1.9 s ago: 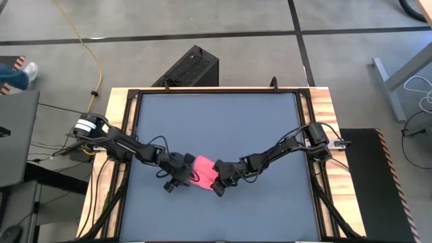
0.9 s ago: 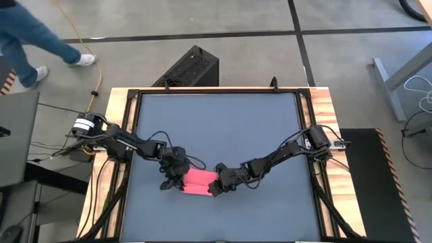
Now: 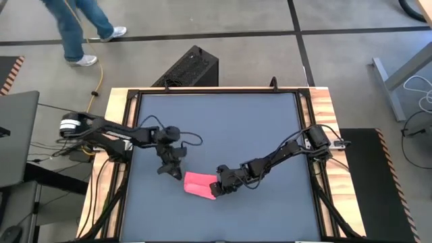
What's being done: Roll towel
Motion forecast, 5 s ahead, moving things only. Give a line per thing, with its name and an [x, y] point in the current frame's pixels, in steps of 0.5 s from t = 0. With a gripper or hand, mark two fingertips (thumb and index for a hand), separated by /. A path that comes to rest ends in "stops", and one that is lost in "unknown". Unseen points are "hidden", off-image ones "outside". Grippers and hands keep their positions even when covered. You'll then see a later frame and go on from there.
robot's left gripper: [182, 179]/[181, 181] [199, 177]/[199, 177] [204, 184]/[204, 184] [201, 183]/[201, 183] [196, 184]/[196, 184] [198, 182]/[198, 182] [201, 177]/[200, 178] [201, 176]/[200, 178] [198, 178]/[197, 179] [199, 171]/[199, 171] [200, 178]/[200, 178]
robot's right gripper: [216, 191]/[216, 191] [215, 189]/[216, 189] [215, 187]/[215, 187] [214, 187]/[215, 187] [211, 186]/[212, 185] [212, 183]/[214, 183] [211, 182]/[214, 181] stops

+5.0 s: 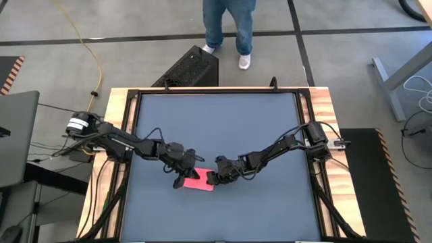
robot's left gripper: [200, 178]/[200, 178] [200, 182]/[200, 182] [201, 181]/[201, 181] [201, 180]/[201, 180] [200, 181]/[200, 181] [200, 181]/[200, 181] [199, 182]/[199, 182] [198, 182]/[198, 183] [195, 170]/[195, 173] [185, 168]/[184, 171] [189, 172]/[188, 176]
robot's right gripper: [210, 180]/[215, 179] [210, 180]/[215, 179] [209, 181]/[215, 180] [209, 179]/[215, 177] [212, 174]/[218, 170] [212, 183]/[214, 175] [209, 184]/[209, 175] [211, 185]/[211, 178] stops

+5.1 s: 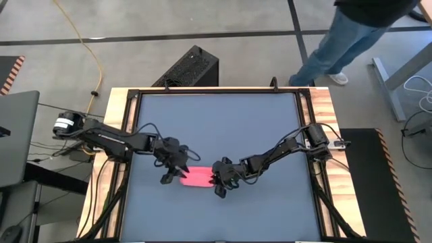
pink towel: [198, 177] [198, 177] [198, 177] [198, 177] [195, 179] [191, 181] stops
robot's left gripper: [190, 173]/[188, 178] [191, 179]/[188, 183] [192, 174]/[187, 183] [190, 177]/[185, 188] [187, 182]/[186, 185] [181, 187]/[181, 187] [177, 184]/[177, 184] [178, 184]/[178, 184] [178, 184]/[178, 184] [177, 184]/[176, 187] [180, 176]/[179, 179]
robot's right gripper: [210, 181]/[211, 178] [210, 180]/[211, 177] [210, 180]/[211, 177] [210, 180]/[211, 177] [211, 187]/[213, 185] [211, 187]/[214, 186] [203, 184]/[203, 179] [203, 188]/[201, 177] [199, 192]/[197, 181] [203, 188]/[203, 187] [208, 192]/[208, 192]

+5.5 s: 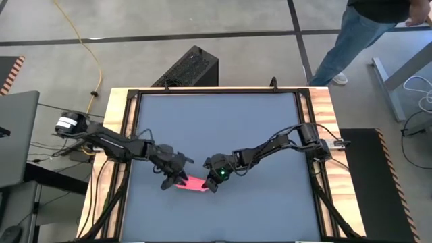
hand on the right: [427, 20]/[418, 25] [425, 20]/[416, 25] [418, 19]/[409, 25] [412, 19]/[404, 25] [410, 19]/[403, 25] [413, 19]/[405, 25] [416, 19]/[407, 25] [414, 20]/[406, 26] outside [428, 38]/[423, 45] [431, 46]/[427, 53]
robot's left gripper: [189, 179]/[187, 184] [192, 182]/[191, 186] [191, 181]/[191, 185] [192, 180]/[191, 184] [191, 180]/[191, 184] [190, 169]/[189, 172] [192, 172]/[191, 176] [191, 181]/[190, 185] stops
robot's right gripper: [208, 191]/[208, 190] [206, 190]/[207, 189] [214, 186]/[218, 183] [201, 183]/[201, 182] [204, 184]/[204, 184] [207, 183]/[207, 183] [207, 183]/[207, 183] [206, 183]/[206, 183] [205, 184]/[205, 184] [203, 185]/[203, 185] [213, 180]/[213, 179]

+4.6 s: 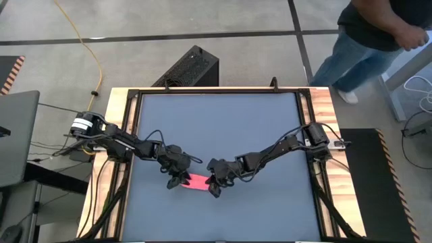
pink towel: [196, 182] [196, 182] [196, 183] [196, 184] [196, 184] [194, 180] [186, 168] [180, 157] [178, 152] [182, 153] [182, 153]
hand on the right: [428, 38]/[423, 45] [431, 49]/[428, 55] outside outside outside outside outside outside outside outside outside
robot's left gripper: [191, 179]/[191, 183] [189, 181]/[188, 184] [189, 173]/[188, 176] [202, 174]/[200, 180] [207, 176]/[205, 186] [200, 177]/[201, 181] [184, 166]/[185, 166] [180, 150]/[180, 150] [177, 143]/[180, 143] [178, 145]/[181, 147] [176, 134]/[179, 136]
robot's right gripper: [205, 184]/[205, 184] [212, 180]/[212, 179] [211, 175]/[211, 175] [223, 177]/[223, 177] [232, 184]/[232, 183] [234, 183]/[234, 183] [234, 182]/[234, 181] [229, 175]/[229, 175] stops

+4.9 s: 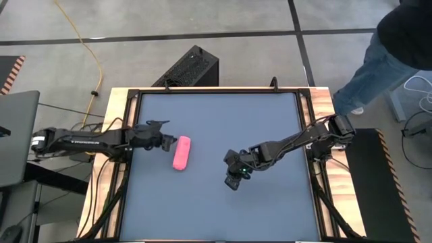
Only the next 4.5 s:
hand on the right: outside outside outside outside outside outside [395, 41]/[389, 46] [413, 43]/[406, 49] [430, 45]/[423, 51] [431, 47]/[425, 51]
robot's left gripper: [175, 138]/[178, 140] [187, 144]/[188, 145] [188, 139]/[188, 139] [190, 139]/[190, 139] [193, 132]/[193, 132] [188, 146]/[188, 147] [186, 155]/[186, 155] [194, 141]/[194, 141] [170, 137]/[170, 137] [167, 134]/[167, 134]
robot's right gripper: [227, 175]/[227, 175] [226, 172]/[226, 171] [226, 175]/[226, 174] [226, 175]/[226, 175] [225, 175]/[225, 175] [221, 174]/[221, 174] [219, 170]/[219, 170] [220, 157]/[220, 156] [241, 129]/[241, 129] [253, 137]/[253, 137]

